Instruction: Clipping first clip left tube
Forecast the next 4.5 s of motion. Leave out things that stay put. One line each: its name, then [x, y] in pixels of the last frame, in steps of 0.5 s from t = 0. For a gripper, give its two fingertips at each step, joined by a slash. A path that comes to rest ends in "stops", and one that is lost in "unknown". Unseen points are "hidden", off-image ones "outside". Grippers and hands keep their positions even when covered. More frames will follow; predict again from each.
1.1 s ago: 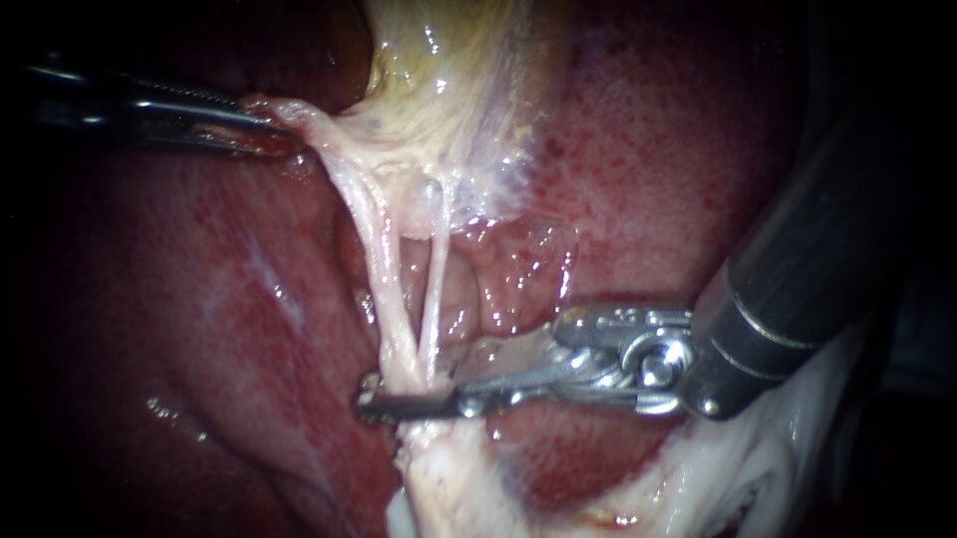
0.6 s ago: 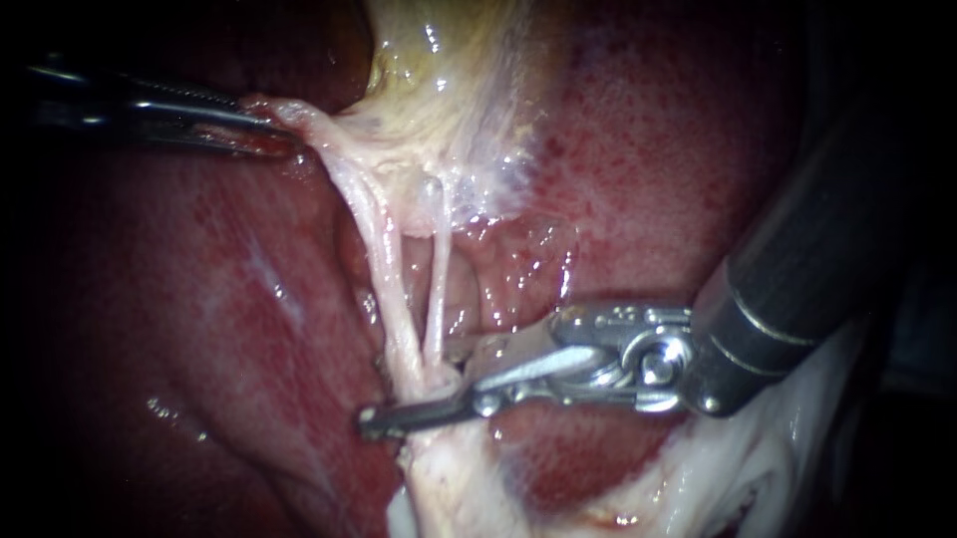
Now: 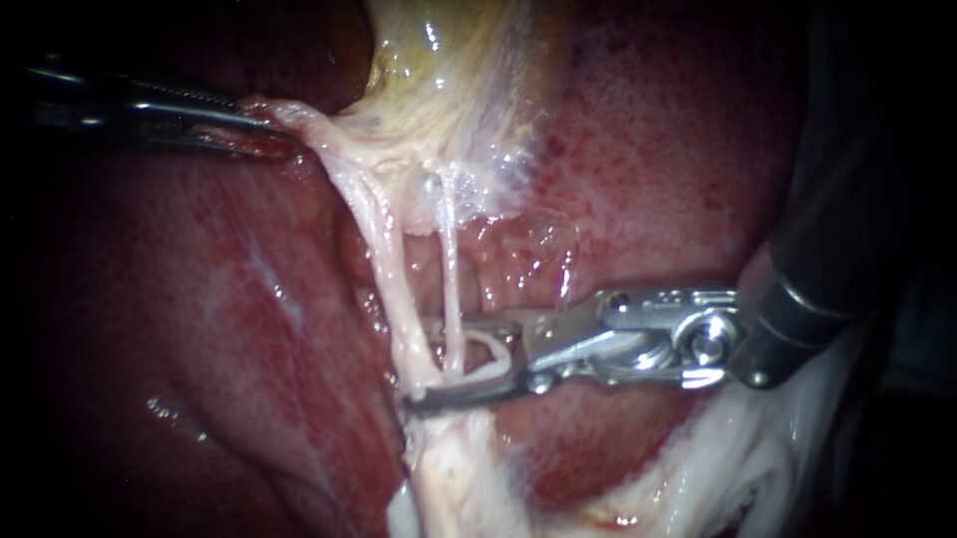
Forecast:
white surgical clip: [467, 362] [508, 351] [491, 363] [473, 373] [458, 378] [424, 398] [400, 422] [388, 434] [383, 434] [380, 429]
thick pale duct: [392, 287] [393, 287] [391, 288] [391, 288] [391, 289] [387, 291] [380, 299] stops
right gripper: [423, 326]/[407, 403] [460, 319]/[441, 398] [443, 329]/[423, 411] [428, 342]/[408, 421] [417, 346]/[395, 425] [386, 364]/[364, 447] [350, 392]/[335, 475] [335, 408]/[325, 485] [328, 419]/[321, 464] [325, 423]/[318, 442]

